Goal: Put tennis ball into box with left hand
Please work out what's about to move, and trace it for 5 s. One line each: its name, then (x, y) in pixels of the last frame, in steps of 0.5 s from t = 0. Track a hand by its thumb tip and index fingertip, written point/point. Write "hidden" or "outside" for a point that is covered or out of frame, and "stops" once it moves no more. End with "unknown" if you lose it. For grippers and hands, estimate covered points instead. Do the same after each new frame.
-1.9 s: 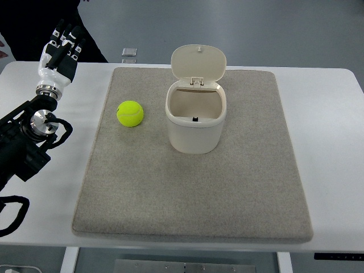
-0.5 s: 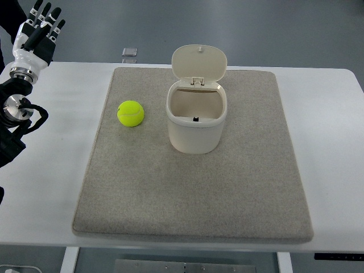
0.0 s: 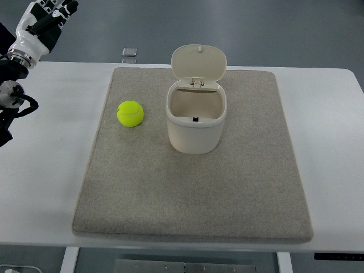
black and white robot hand: (77, 3)/(59, 0) (119, 41)/(111, 8) (126, 68)/(127, 33) (128, 87)/(137, 52) (128, 102)/(142, 68) (126, 108)/(142, 75) (123, 113)/(141, 80) (125, 119)/(145, 86) (124, 122)/(145, 89) (123, 128)/(144, 95) (124, 129)/(145, 96)

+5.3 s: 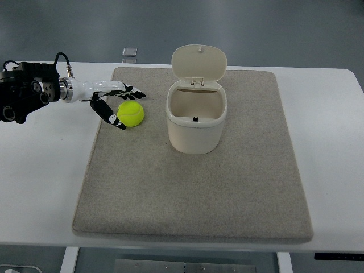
yellow tennis ball: (130, 114) (130, 114) (130, 114) (130, 114) (132, 106) (134, 69) (136, 18) hidden hidden hidden (266, 53)
black and white robot hand: (125, 129)/(146, 96) (128, 129)/(148, 98) (129, 129)/(148, 100) (129, 128)/(146, 103) (132, 120)/(146, 99) (138, 81)/(145, 61) (145, 27)/(143, 8) outside outside outside (269, 71)/(287, 39)

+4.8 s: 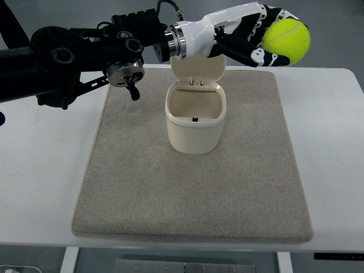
yellow tennis ball: (286, 42) (240, 67) (212, 82) (200, 94) (197, 94) (197, 98) (198, 90) (199, 79) (199, 80) (191, 115) (189, 115)
black and white robot hand: (289, 61)/(308, 27) (242, 86)/(260, 55) (214, 99)/(231, 72) (202, 109)/(217, 85) (200, 109)/(213, 85) (200, 112)/(213, 88) (202, 105)/(214, 80) (204, 94)/(214, 68) (204, 96)/(214, 69) (203, 102)/(216, 64) (229, 109)/(247, 64)

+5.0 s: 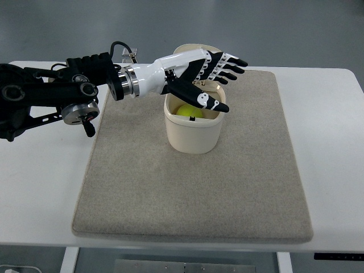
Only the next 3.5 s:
black and white robot hand: (229, 109)/(247, 64) (168, 3)/(149, 2) (166, 6)/(147, 0) (137, 3)/(117, 0) (112, 2)/(93, 1) (110, 10)/(94, 4) (108, 16)/(95, 7) (105, 15)/(92, 6)

